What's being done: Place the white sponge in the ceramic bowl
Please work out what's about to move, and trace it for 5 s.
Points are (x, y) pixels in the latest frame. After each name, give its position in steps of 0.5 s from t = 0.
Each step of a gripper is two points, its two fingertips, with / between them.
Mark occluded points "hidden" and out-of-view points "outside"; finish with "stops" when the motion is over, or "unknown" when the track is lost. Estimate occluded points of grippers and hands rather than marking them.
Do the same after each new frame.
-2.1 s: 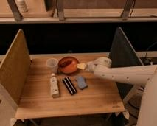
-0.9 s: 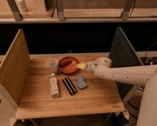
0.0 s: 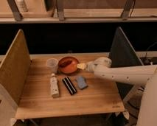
robot's right gripper: (78, 66)/(92, 67) (72, 74)/(87, 73) (72, 81)/(87, 78) (72, 81)/(88, 78) (75, 82)/(89, 76) (70, 99)/(82, 90) (67, 106)/(78, 95) (77, 98)/(88, 88) (78, 97)/(89, 87) (84, 89)/(96, 80) (84, 83)/(95, 75)

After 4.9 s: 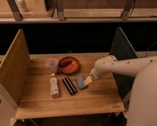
blue-gray sponge: (82, 83) (82, 83) (82, 83) (82, 83) (82, 83) (82, 83) (82, 83) (84, 80) (89, 71) (85, 63) (74, 61)
robot's right gripper: (85, 84)/(96, 75) (80, 81)/(90, 74) (79, 82)/(89, 74) (79, 83)/(90, 75) (76, 84)/(86, 77) (74, 85)/(84, 78) (78, 83)/(81, 80) (83, 79)/(83, 78) (89, 70)/(90, 70) (85, 61)/(85, 60) (73, 58)/(73, 58)

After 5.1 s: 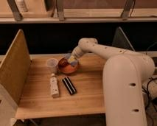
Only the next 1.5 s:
blue-gray sponge: (71, 60) (68, 61) (69, 60) (69, 60)
robot's right gripper: (70, 59)/(71, 58) (67, 60)/(68, 58) (65, 63)/(70, 55) (65, 64)/(71, 54)

